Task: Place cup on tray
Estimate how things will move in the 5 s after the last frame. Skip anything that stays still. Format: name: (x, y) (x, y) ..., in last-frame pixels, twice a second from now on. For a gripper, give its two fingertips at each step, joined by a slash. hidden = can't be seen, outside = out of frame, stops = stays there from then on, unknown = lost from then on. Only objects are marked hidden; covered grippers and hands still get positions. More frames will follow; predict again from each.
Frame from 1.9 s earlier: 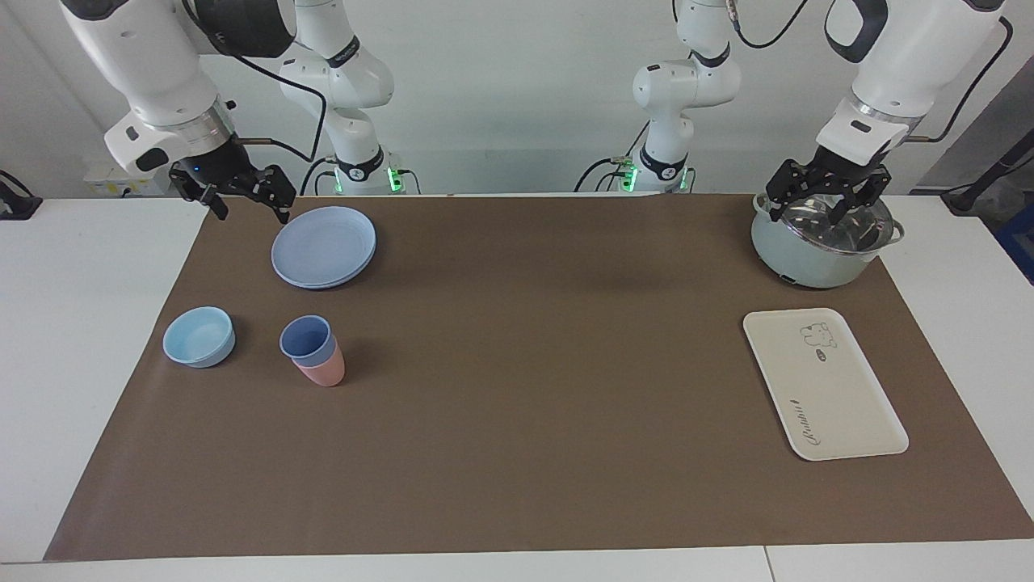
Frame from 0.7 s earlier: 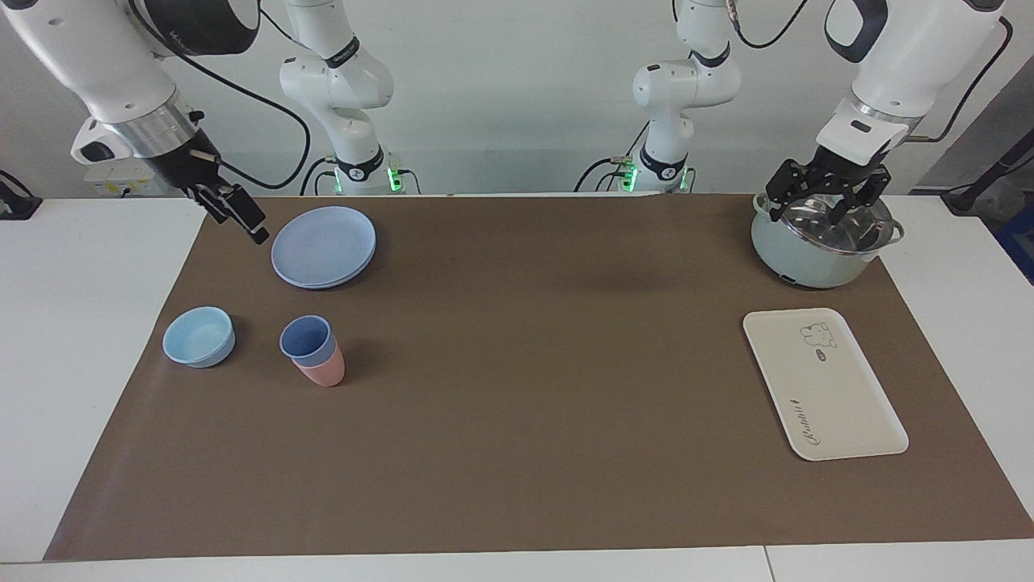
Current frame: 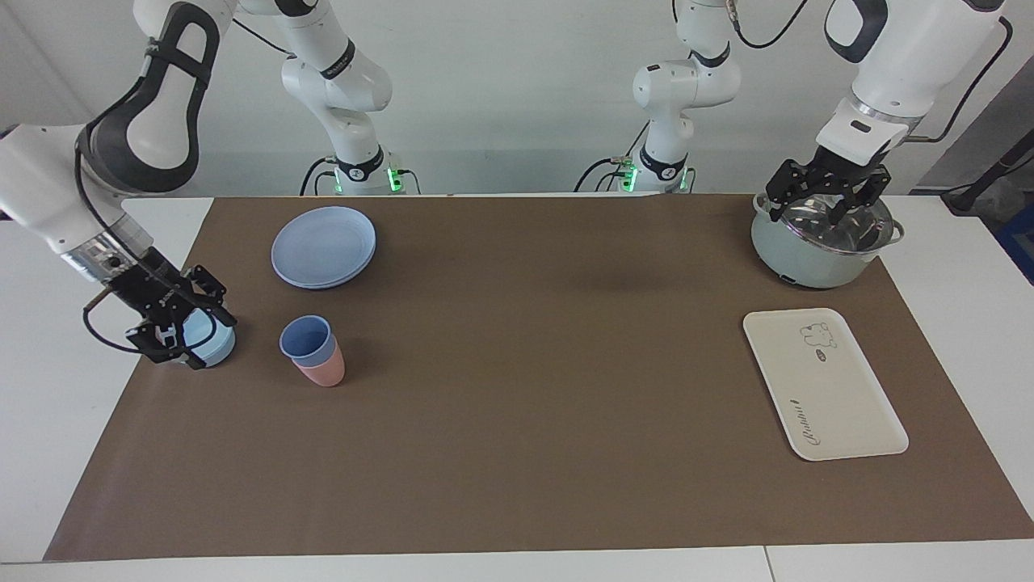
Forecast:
robot's right gripper: (231, 327)/(202, 366) (240, 335)/(210, 375) (249, 333)/(219, 374) (245, 333)/(223, 372) (250, 335)/(233, 372) (261, 330)/(240, 368) (288, 331)/(277, 369) (288, 347)/(279, 385) (303, 348)/(296, 386) (313, 345)/(306, 383) (325, 346)/(317, 385)

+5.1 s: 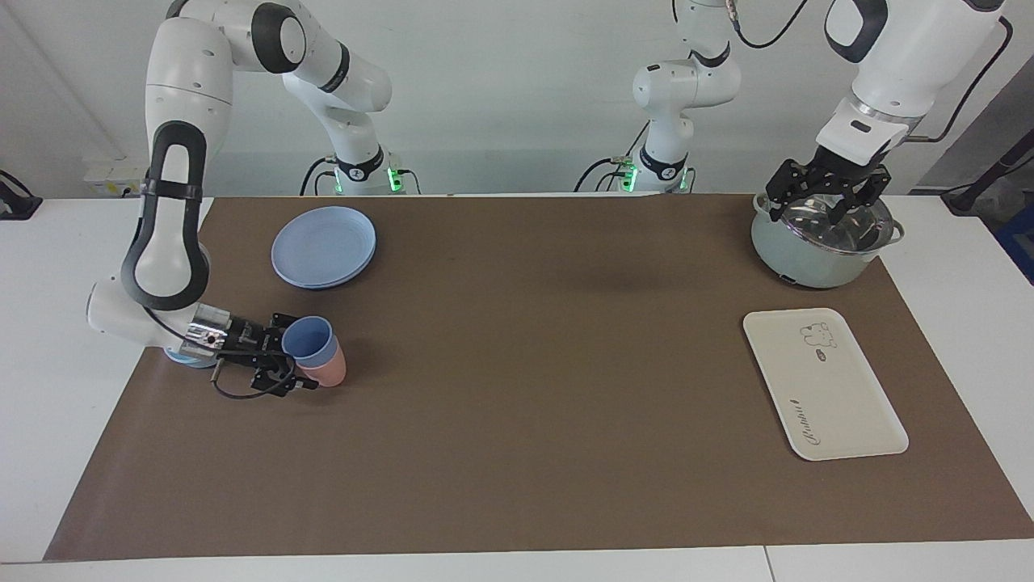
blue cup: (313, 346) (315, 346) (330, 331) (369, 275) (441, 247) (496, 234) (506, 231) (506, 231) (503, 231) (567, 230) (715, 263)
pink cup: (320, 359) (321, 359) (334, 345) (372, 297) (437, 268) (488, 255) (494, 254) (494, 254) (491, 254) (468, 264) (407, 293)
robot's left gripper: (778, 217)/(833, 219) (778, 217)/(833, 219) (778, 217)/(833, 219) (765, 215)/(820, 219) (735, 216)/(786, 219) (603, 221)/(652, 223) (528, 215)/(571, 221) (522, 236)/(548, 239) (524, 236)/(532, 237) (578, 202)/(581, 203) (731, 246)/(734, 246)
robot's right gripper: (326, 346)/(318, 385) (332, 345)/(324, 384) (347, 333)/(345, 365) (381, 281)/(384, 312) (437, 255)/(442, 289) (490, 242)/(498, 275) (495, 239)/(502, 272) (495, 239)/(502, 272) (492, 242)/(499, 275) (484, 245)/(490, 279) (415, 277)/(417, 311)

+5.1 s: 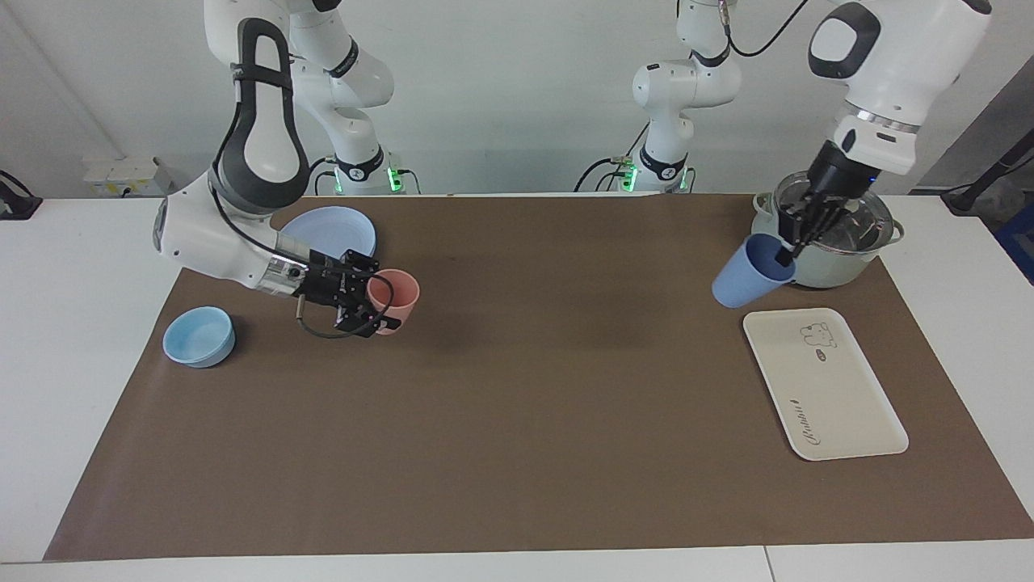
blue cup: (753, 272) (836, 338) (832, 369) stops
pink cup: (391, 301) (339, 332) (321, 353) (315, 352) (313, 352) (305, 352) stops
robot's left gripper: (782, 261)/(784, 261) (870, 329)/(872, 329) (865, 361)/(867, 361) (844, 356)/(874, 352) (807, 283)/(863, 286) (729, 246)/(784, 254) (755, 192)/(814, 198) (763, 200)/(821, 207) (766, 208)/(824, 214) stops
robot's right gripper: (400, 289)/(401, 324) (352, 322)/(348, 356) (335, 343)/(330, 377) (330, 342)/(326, 374) (325, 340)/(320, 376) (285, 344)/(288, 372) (244, 326)/(277, 338) (250, 295)/(302, 296) (260, 244)/(317, 242) (254, 226)/(313, 224) (246, 219)/(305, 218)

